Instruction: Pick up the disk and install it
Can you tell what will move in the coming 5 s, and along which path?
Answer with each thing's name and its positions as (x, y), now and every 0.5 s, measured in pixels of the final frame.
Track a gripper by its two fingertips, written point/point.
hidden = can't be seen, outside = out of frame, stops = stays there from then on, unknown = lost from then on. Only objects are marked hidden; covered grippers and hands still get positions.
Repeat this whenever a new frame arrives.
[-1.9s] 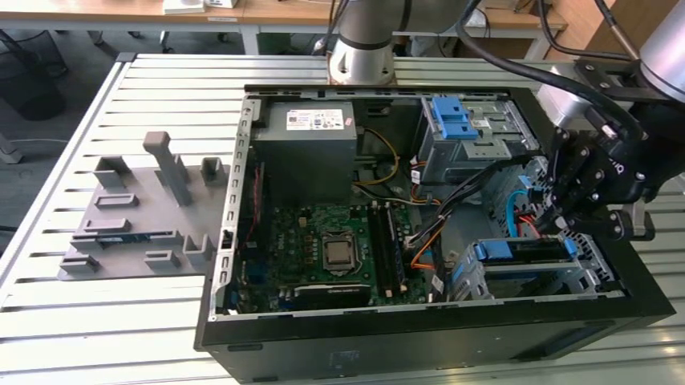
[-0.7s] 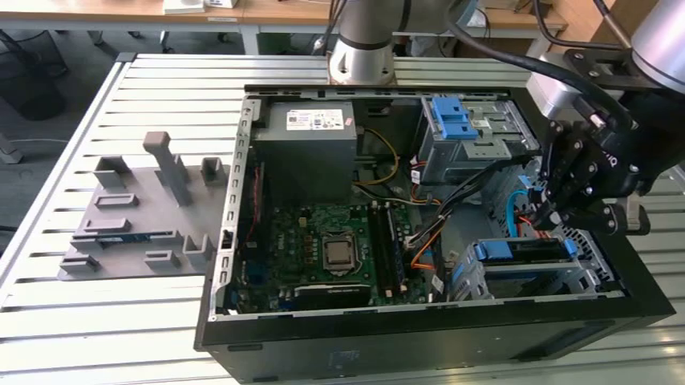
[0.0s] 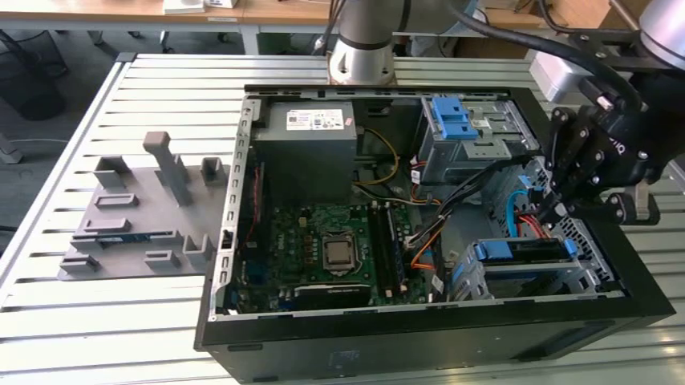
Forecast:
gripper: (548, 216)/(548, 216) (550, 208)/(551, 208) (547, 194)/(547, 195) (543, 185)/(543, 185) (540, 182)/(540, 183) (537, 182)/(540, 187) (533, 180)/(539, 190) (534, 187)/(539, 197) (534, 193)/(539, 203) (533, 199)/(539, 208) (531, 204)/(536, 213)

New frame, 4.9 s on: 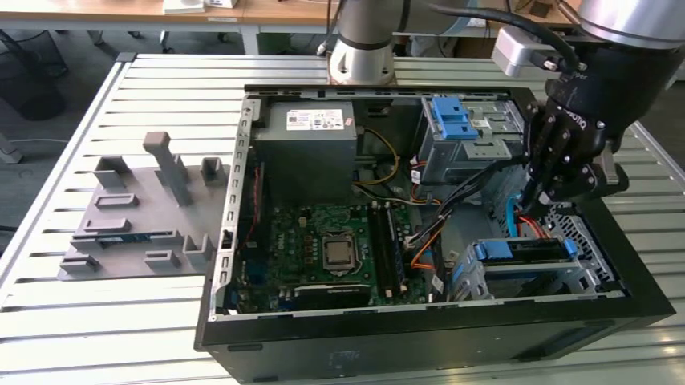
gripper: (531, 204)/(537, 213) (528, 202)/(530, 206) (524, 198)/(526, 203) (526, 206)/(528, 210) (527, 219)/(529, 223) (528, 227)/(531, 231) (529, 227)/(531, 232) (529, 231)/(531, 236) stops

